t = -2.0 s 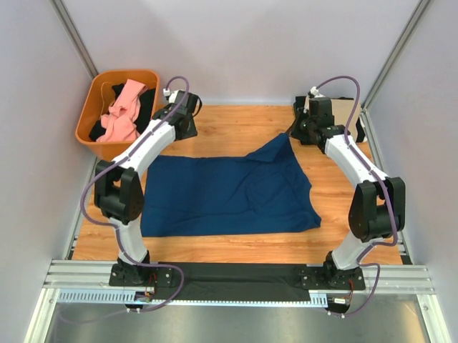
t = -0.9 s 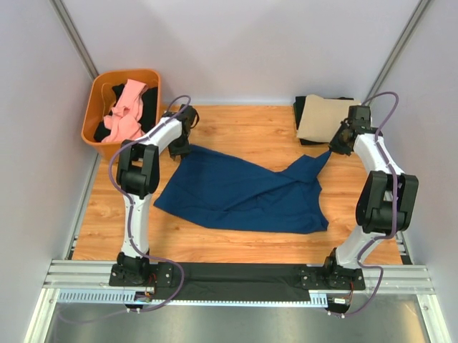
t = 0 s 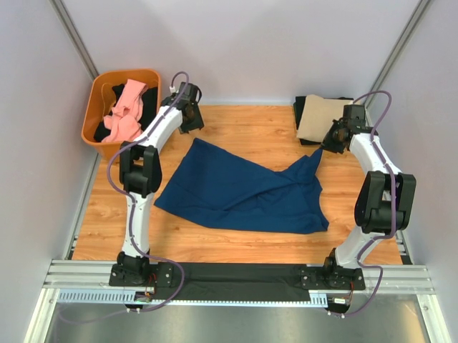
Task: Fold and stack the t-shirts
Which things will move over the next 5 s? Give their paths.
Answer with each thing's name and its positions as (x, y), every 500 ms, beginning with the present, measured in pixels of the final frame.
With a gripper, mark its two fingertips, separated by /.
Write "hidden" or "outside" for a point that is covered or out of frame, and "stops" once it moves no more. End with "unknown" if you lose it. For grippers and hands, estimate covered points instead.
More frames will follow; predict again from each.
navy blue printed t-shirt: (243, 191) (243, 191) (243, 187) (242, 178) (242, 184) (240, 191) (239, 190) (232, 188) (224, 184) (248, 186) (248, 181)
robot's left gripper: (189, 132)/(199, 129) (197, 143)/(202, 141) (187, 140)/(187, 140) (169, 140)/(169, 140) (164, 147)/(164, 147) (155, 172)/(165, 166) (176, 160)/(183, 158) (185, 182)/(189, 182) (203, 220)/(207, 219) (241, 232)/(246, 231) (214, 217)/(221, 216)
robot's right gripper: (322, 147)/(322, 147) (321, 148)/(321, 148) (311, 119)/(311, 119) (308, 121)/(308, 121) (314, 141)/(314, 141) (311, 186)/(326, 196) (284, 185)/(300, 193) (266, 174)/(279, 180) (242, 136)/(252, 141) (237, 124)/(246, 130) (240, 106)/(252, 114)

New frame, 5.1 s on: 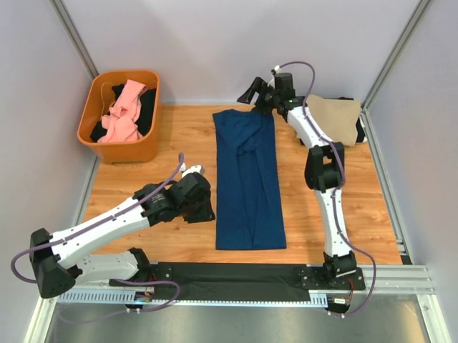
navy blue printed t-shirt: (248, 179) (248, 179) (248, 179) (248, 179) (248, 178) (247, 169) (246, 156) (246, 153) stops
robot's left gripper: (208, 218)/(215, 217) (199, 235)/(211, 235) (206, 245)/(218, 245) (215, 245)/(225, 243) (219, 245)/(219, 245) (217, 215)/(217, 215) (215, 172)/(215, 172) (220, 158)/(220, 158) (215, 146)/(220, 144) (204, 161)/(211, 159) (204, 194)/(214, 190)
robot's right gripper: (240, 100)/(253, 109) (273, 181)/(293, 188) (285, 242)/(297, 247) (281, 240)/(288, 244) (282, 244)/(282, 244) (286, 215)/(286, 215) (278, 167)/(278, 167) (277, 154)/(277, 154) (272, 126)/(282, 131) (276, 166)/(289, 172) (274, 188)/(284, 193)

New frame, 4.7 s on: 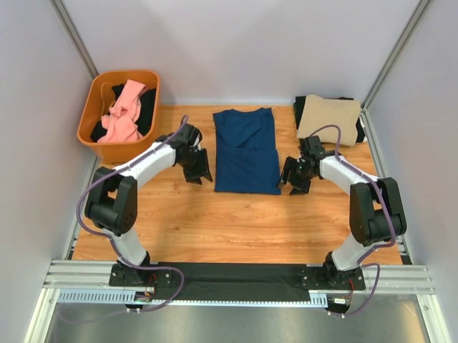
navy blue printed t-shirt: (246, 152) (246, 152) (247, 153) (246, 158) (245, 179) (242, 187) (241, 180) (240, 177) (239, 178) (238, 178) (249, 172)
robot's left gripper: (203, 182)/(212, 180) (207, 192)/(217, 188) (217, 192)/(220, 191) (216, 195)/(216, 195) (207, 213)/(207, 213) (202, 184)/(202, 184) (207, 157)/(207, 157) (205, 148)/(216, 142) (184, 158)/(196, 154) (162, 195)/(175, 193) (147, 199)/(160, 197)
robot's right gripper: (277, 187)/(289, 192) (275, 189)/(282, 193) (277, 191)/(278, 191) (281, 191)/(281, 191) (290, 208)/(290, 208) (285, 181)/(285, 181) (275, 153)/(275, 153) (266, 146)/(283, 152) (267, 160)/(283, 168) (261, 161)/(267, 164) (264, 165)/(264, 165)

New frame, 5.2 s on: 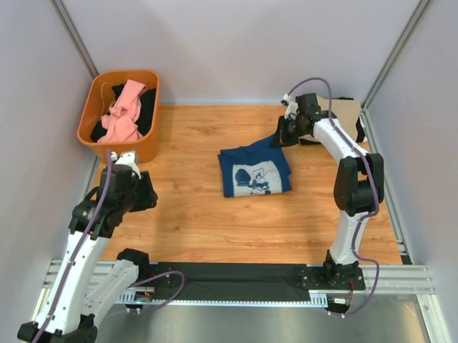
navy blue printed t-shirt: (256, 169) (298, 126) (312, 116) (320, 112) (323, 114) (324, 116) stops
robot's left gripper: (144, 198)/(157, 196) (139, 197)/(152, 194) (140, 197)/(153, 194) (141, 197)/(154, 194) (140, 197)/(153, 194) (141, 197)/(153, 194) (141, 197)/(154, 194) (140, 197)/(153, 194) (139, 197)/(152, 194) (130, 197)/(155, 192) (130, 197)/(155, 191)
robot's right gripper: (272, 146)/(272, 147) (303, 106)/(304, 106) (326, 91)/(326, 91) (336, 90)/(336, 90) (346, 89)/(346, 89) (348, 101)/(348, 101) (358, 100)/(359, 100) (361, 103)/(381, 110) (333, 106)/(351, 119) (245, 199)/(262, 197) (250, 224)/(266, 221)

